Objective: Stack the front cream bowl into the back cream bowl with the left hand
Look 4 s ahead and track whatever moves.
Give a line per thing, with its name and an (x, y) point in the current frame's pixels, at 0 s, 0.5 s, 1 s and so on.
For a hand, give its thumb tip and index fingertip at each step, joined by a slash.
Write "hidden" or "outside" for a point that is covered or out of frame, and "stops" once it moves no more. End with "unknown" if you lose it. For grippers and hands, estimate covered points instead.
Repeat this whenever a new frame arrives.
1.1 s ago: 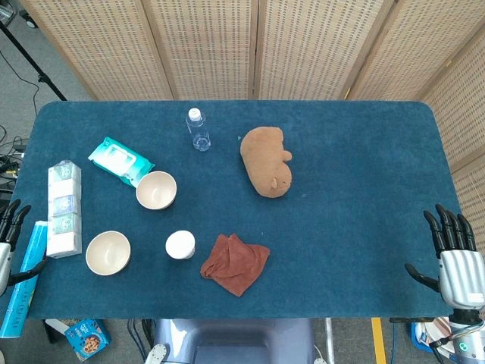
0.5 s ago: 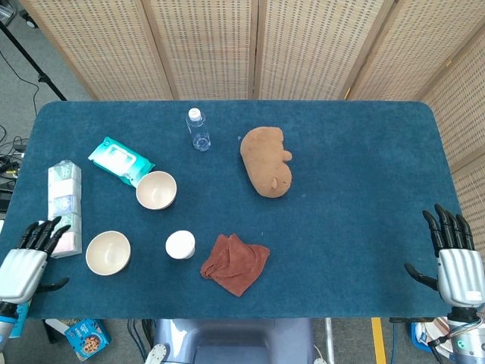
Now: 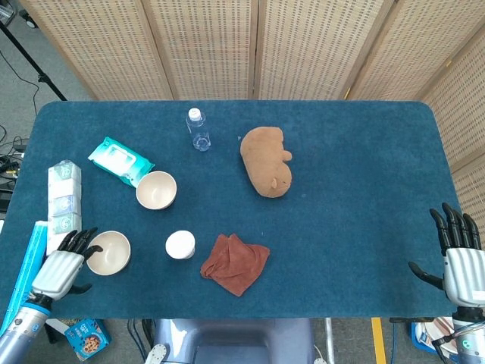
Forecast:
cream bowl: (108, 253) (110, 249) (113, 248) (106, 233) (116, 199) (136, 175) (147, 176) (154, 183) (156, 188)
left robot hand: (91, 286)/(102, 249) (101, 271)/(105, 265) (99, 268)/(101, 264) (92, 253)/(95, 249) (103, 219)/(105, 216) (124, 193)/(127, 189) (135, 193)/(137, 189) (141, 199)/(143, 194) (142, 203)/(146, 180)
right robot hand: (410, 263)/(431, 210) (410, 263)/(431, 210) (410, 263)/(433, 209) (412, 262)/(437, 209) (412, 263)/(437, 209) (412, 263)/(437, 209) (414, 263)/(440, 210) stops

